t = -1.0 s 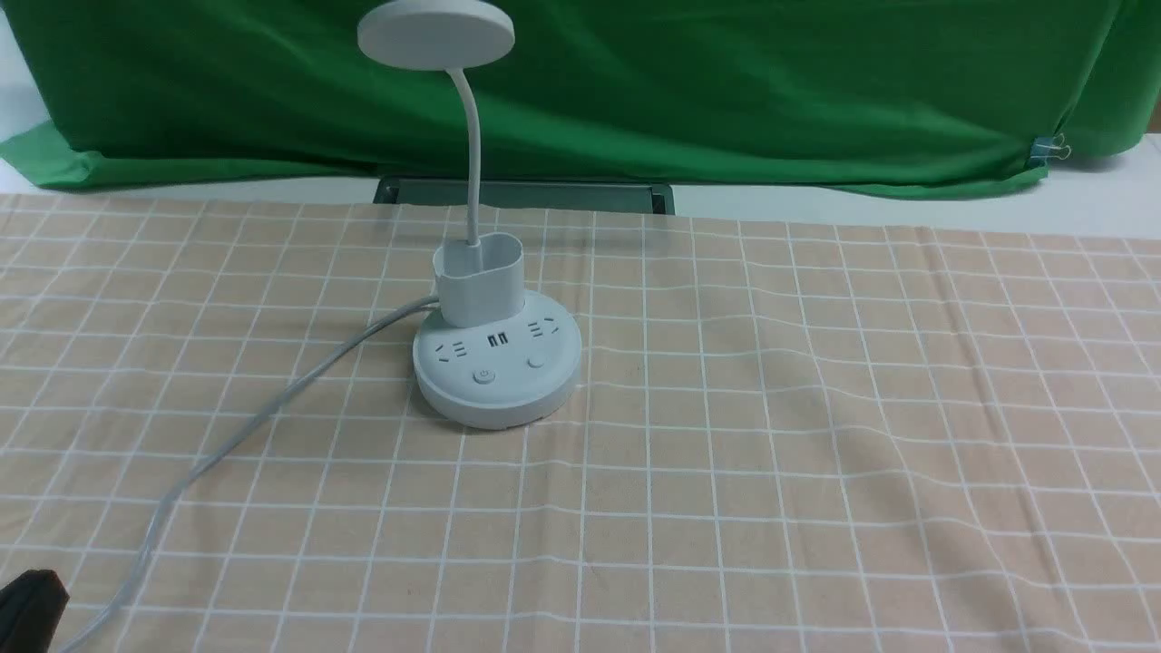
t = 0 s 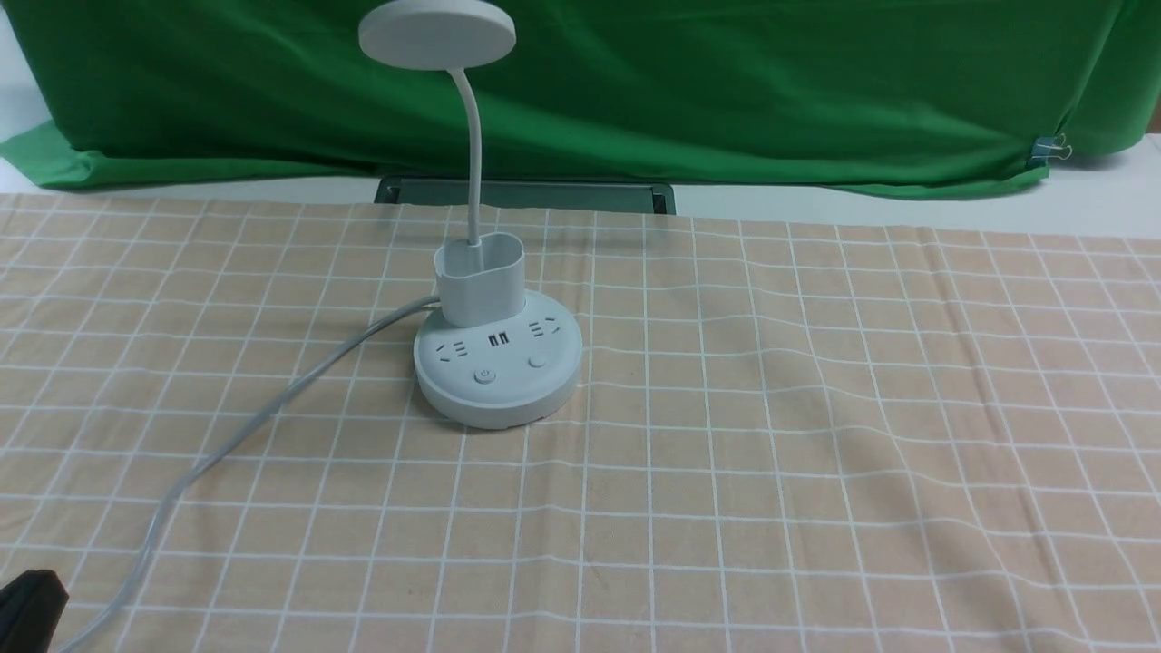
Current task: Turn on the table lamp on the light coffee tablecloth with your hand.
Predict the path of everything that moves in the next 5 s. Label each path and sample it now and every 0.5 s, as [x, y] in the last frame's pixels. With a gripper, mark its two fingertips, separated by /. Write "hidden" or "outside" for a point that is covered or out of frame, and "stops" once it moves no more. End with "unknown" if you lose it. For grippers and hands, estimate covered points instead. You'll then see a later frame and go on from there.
robot's left gripper: [49, 580]/[50, 580] [49, 580]/[50, 580] outside outside [371, 462]/[371, 463] [545, 389]/[545, 389] [576, 363]/[577, 363] [570, 360]/[570, 360] [568, 372]/[568, 372] [574, 362]/[574, 362] [570, 361]/[570, 361]

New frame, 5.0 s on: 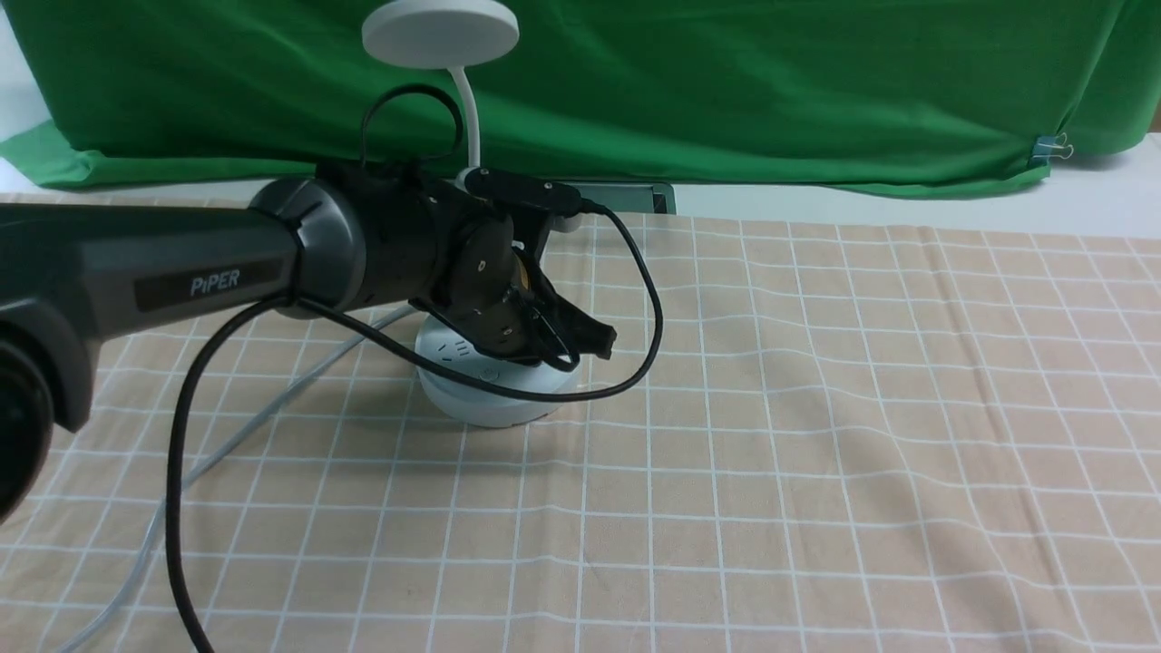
robot's left gripper: [570, 361]/[570, 361] [567, 374]/[568, 374] [545, 363]/[545, 363] [373, 401]/[373, 401] [227, 491]/[228, 491] [226, 573]/[227, 573] outside [56, 592]/[57, 592] stops

